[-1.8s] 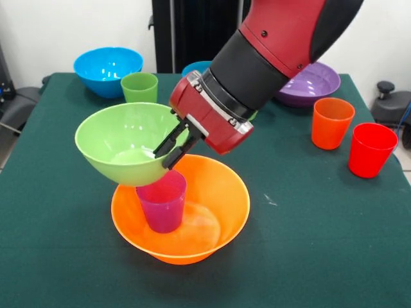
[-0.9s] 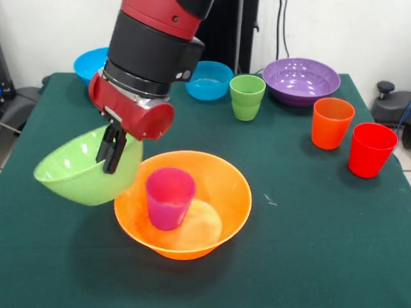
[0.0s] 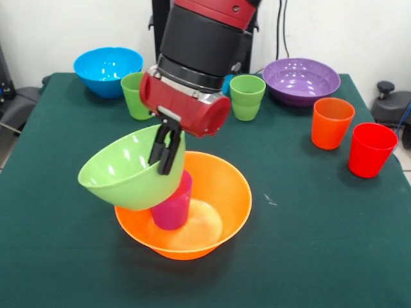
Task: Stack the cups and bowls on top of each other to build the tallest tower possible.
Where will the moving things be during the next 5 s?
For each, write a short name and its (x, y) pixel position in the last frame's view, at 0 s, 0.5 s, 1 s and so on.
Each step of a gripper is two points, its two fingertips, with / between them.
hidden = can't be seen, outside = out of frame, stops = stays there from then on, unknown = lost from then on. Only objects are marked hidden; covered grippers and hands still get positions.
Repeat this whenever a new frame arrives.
green bowl: (135, 169) (147, 155) (152, 142) (133, 128) (117, 119) (108, 117) (93, 109) (94, 90) (100, 97) (108, 113) (115, 139)
gripper: (157, 171)/(157, 171) (181, 160)/(181, 160) (181, 151)/(181, 151) (160, 136)/(160, 136) (143, 128)/(143, 128) (135, 130)/(135, 130) (121, 126)/(121, 126) (122, 110)/(122, 110) (127, 114)/(127, 114) (134, 136)/(134, 136) (139, 161)/(139, 161)

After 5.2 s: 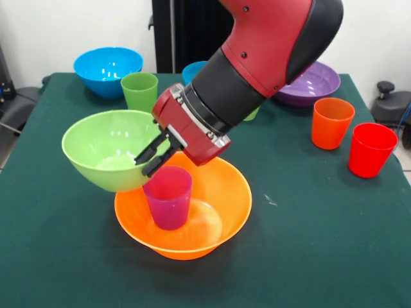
green bowl: (118, 150) (119, 154) (128, 156) (140, 158) (142, 158) (144, 158) (153, 158) (165, 160) (171, 165) stops
gripper: (142, 173)/(142, 173) (145, 179)/(145, 179) (160, 179)/(160, 179) (168, 177)/(168, 177) (169, 175)/(169, 175) (171, 176)/(171, 176) (181, 176)/(181, 176) (194, 176)/(194, 176) (206, 188)/(184, 166) (200, 182)/(179, 160) (197, 174)/(176, 151)

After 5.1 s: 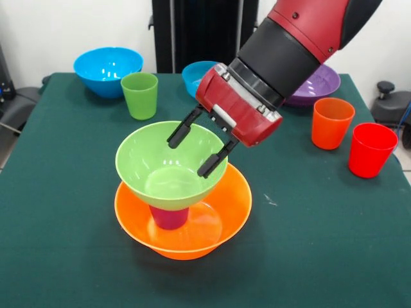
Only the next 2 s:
gripper: (198, 172)/(175, 149) (207, 157)/(183, 137) (221, 139)/(198, 123) (226, 125)/(204, 111) (223, 114)/(201, 102)

